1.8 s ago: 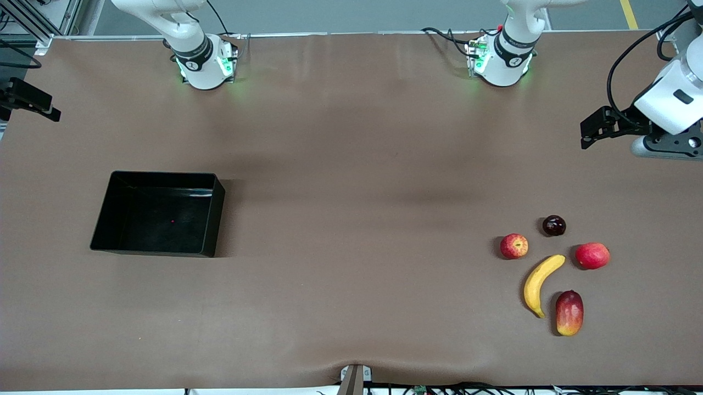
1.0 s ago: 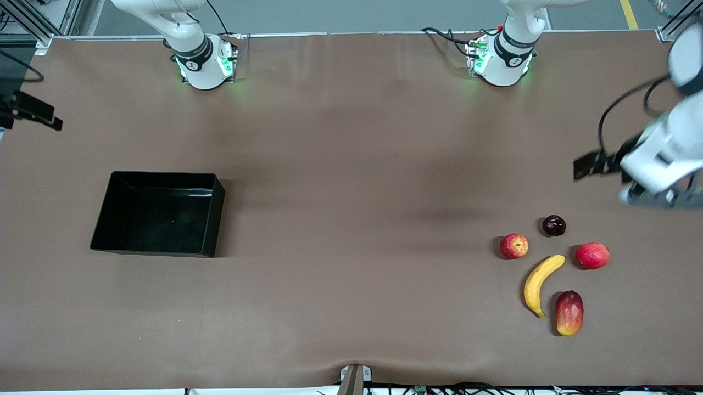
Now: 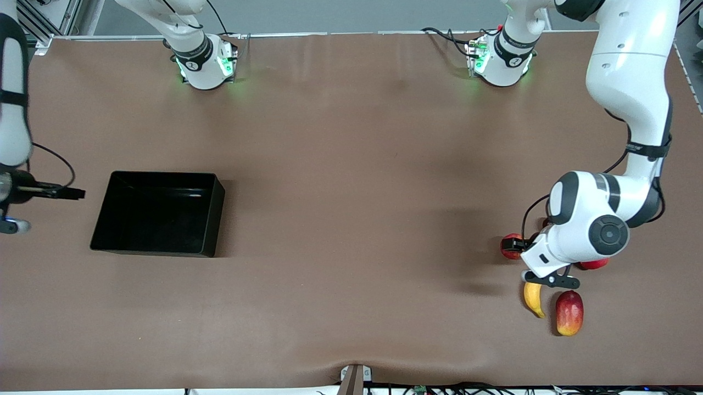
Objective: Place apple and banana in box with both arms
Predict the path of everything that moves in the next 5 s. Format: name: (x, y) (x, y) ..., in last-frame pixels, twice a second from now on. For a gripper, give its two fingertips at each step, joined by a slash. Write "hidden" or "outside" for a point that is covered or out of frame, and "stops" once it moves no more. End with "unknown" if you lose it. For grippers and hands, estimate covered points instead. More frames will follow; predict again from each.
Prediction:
black box: (158, 214) (158, 214) (158, 214) (161, 210) (202, 213) (263, 218) (332, 216) (367, 209) (370, 210) stops
red-yellow apple: (514, 246) (512, 246) (521, 244) (540, 236) (548, 231) (551, 228) (545, 225) (534, 222) hidden hidden hidden
robot's left gripper: (506, 248)/(537, 253) (499, 246)/(525, 250) (506, 245)/(527, 249) (531, 234)/(556, 238) (542, 229)/(569, 233) (542, 226)/(569, 230) (535, 222)/(563, 225) (514, 218)/(541, 218) (458, 208)/(483, 207) (403, 201)/(426, 203) (388, 195)/(408, 198)
robot's right gripper: (48, 189)/(82, 194) (71, 205)/(102, 205) (96, 207)/(113, 207) (106, 207)/(108, 207) (123, 208)/(125, 208) (205, 210)/(207, 210) (281, 208)/(282, 208) (318, 202)/(320, 202) (309, 210)/(327, 211) (238, 213)/(273, 218) (143, 185)/(180, 198)

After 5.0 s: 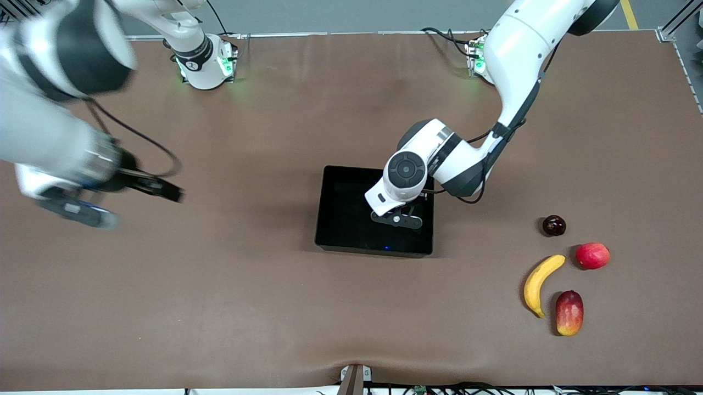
yellow banana: (539, 284) (539, 284) (539, 284) (539, 284) (539, 284) (539, 284) (538, 283) (533, 281) (510, 270) (427, 233) (378, 212)
robot's left gripper: (388, 194)/(408, 198) (384, 196)/(404, 199) (380, 198)/(409, 202) (421, 220)/(457, 221) (498, 246)/(533, 255) (519, 270)/(549, 284) (516, 273)/(543, 287) (521, 279)/(532, 285) (496, 270)/(509, 274) (413, 234)/(426, 236) (360, 210)/(372, 211)
robot's right gripper: (139, 183)/(175, 196) (47, 135)/(87, 147) (24, 111)/(65, 122) (29, 110)/(73, 117) (9, 110)/(57, 114) (7, 111)/(55, 112) (13, 114)/(62, 114) (13, 119)/(62, 119) (6, 122)/(55, 124) stops

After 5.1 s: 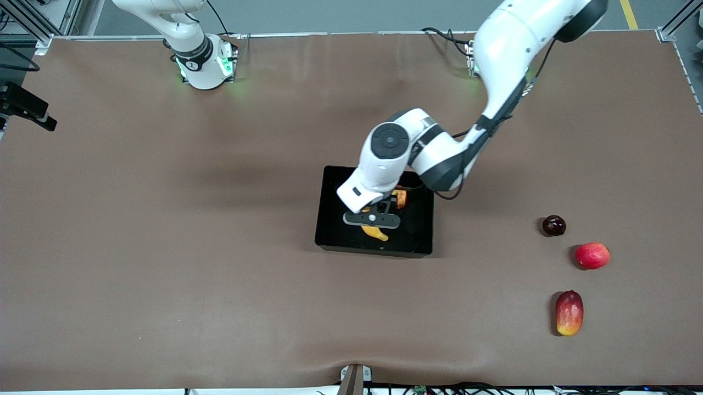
yellow banana: (370, 208) (366, 212) (362, 215) stops
robot's left gripper: (357, 210)/(370, 211) (342, 216)/(354, 217) (342, 218)/(353, 219) (341, 224)/(363, 226) (379, 250)/(414, 249) (486, 250)/(525, 245) (571, 221)/(615, 218) (589, 195)/(636, 192) (604, 166)/(654, 162) (610, 148)/(657, 147) (586, 140)/(631, 138)

